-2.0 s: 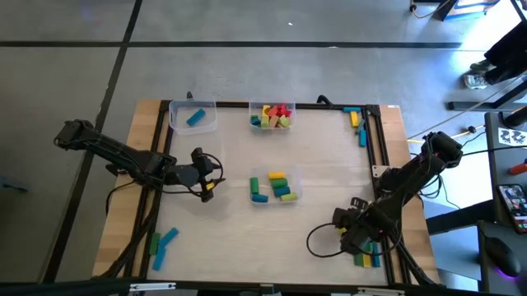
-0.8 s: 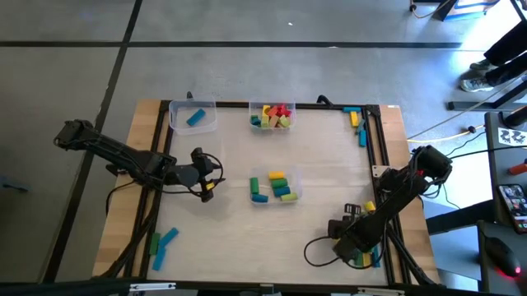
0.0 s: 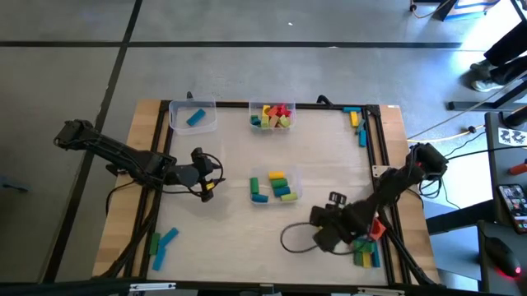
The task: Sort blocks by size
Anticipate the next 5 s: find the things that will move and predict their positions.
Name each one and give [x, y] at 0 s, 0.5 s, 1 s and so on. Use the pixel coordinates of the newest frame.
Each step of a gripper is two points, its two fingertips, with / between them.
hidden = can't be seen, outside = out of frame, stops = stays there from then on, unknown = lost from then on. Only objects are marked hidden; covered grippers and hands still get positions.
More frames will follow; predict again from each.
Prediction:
robot's right gripper: [322, 223]/[324, 215] [293, 198]/[295, 190] [282, 179]/[284, 171] [281, 178]/[283, 171] [282, 180]/[284, 169] [288, 194]/[291, 179] [314, 211]/[319, 196] [338, 221]/[348, 208] [357, 227]/[369, 216] [365, 231]/[378, 223] [362, 235]/[374, 226]

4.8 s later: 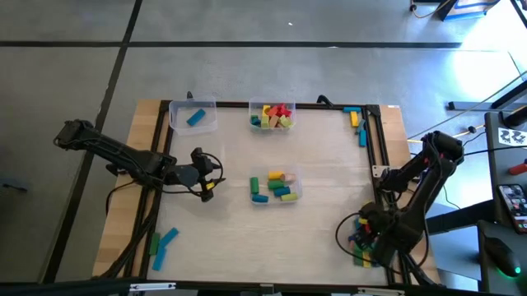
red arch block: [371, 225] hidden hidden hidden hidden hidden hidden hidden [283, 119] [279, 106] [276, 105]
robot's right gripper: [362, 231]/[375, 223] [364, 233]/[372, 227] [365, 230]/[367, 227] [366, 229]/[367, 228] [354, 224]/[356, 223] [330, 202]/[332, 201] [308, 179]/[309, 178] [291, 150]/[292, 149] [280, 121]/[281, 120] [277, 108]/[278, 107] [273, 109]/[279, 104]

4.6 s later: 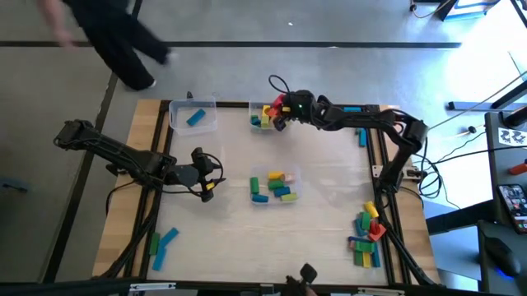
robot's right gripper: [276, 107]/[277, 106] [272, 111]/[278, 105] [265, 128]/[270, 119] [271, 153]/[275, 143] [280, 184]/[283, 172] [290, 206]/[293, 194] [311, 226]/[314, 215] [331, 232]/[338, 223] [348, 243]/[358, 238] [350, 249]/[361, 246] [355, 247]/[358, 246]

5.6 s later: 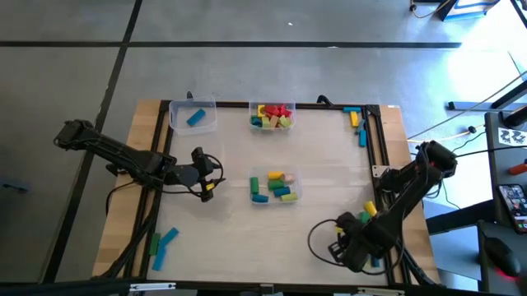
robot's right gripper: [345, 243]/[347, 242] [311, 208]/[312, 207] [296, 173]/[297, 171] [287, 140]/[288, 138] [287, 118]/[289, 116] [281, 115]/[284, 112] [276, 118]/[285, 110] [284, 134]/[291, 124] [301, 172]/[307, 159] [319, 201]/[325, 188] [338, 228]/[344, 214]

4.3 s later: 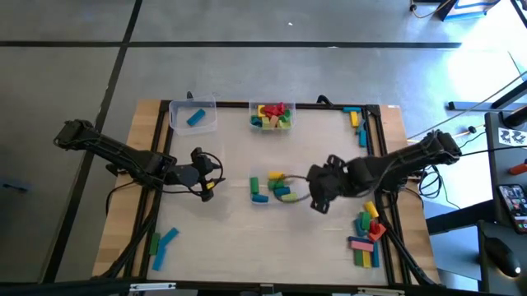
robot's right gripper: [312, 191]/[318, 178] [328, 217]/[334, 203] [353, 240]/[357, 225] [370, 250]/[373, 235] [377, 245]/[378, 231] [377, 239]/[377, 231] [377, 238]/[377, 236] [335, 221]/[337, 218] [317, 185]/[319, 182] [298, 154]/[299, 152] [277, 122]/[279, 120]

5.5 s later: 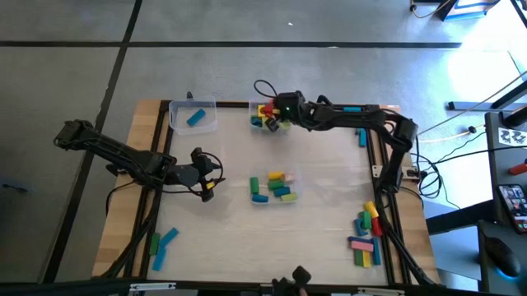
orange-red arch block: [272, 105] [266, 108] [260, 111] stops
long blue block: [169, 237] [169, 237] [169, 237] [169, 237] [169, 237] hidden hidden hidden hidden hidden [205, 144]
robot's left gripper: [222, 168]/[225, 178] [222, 168]/[225, 179] [206, 195]/[208, 205] [192, 211]/[193, 220] [175, 225]/[179, 233] [170, 228]/[174, 236] [173, 231]/[177, 239] [175, 230]/[177, 235] [190, 219]/[192, 224] [209, 182]/[211, 187] [207, 142]/[211, 146]
robot's right gripper: [273, 107]/[275, 106] [266, 109]/[273, 102] [255, 158]/[260, 145] [256, 185]/[261, 172] [255, 189]/[260, 176] stops

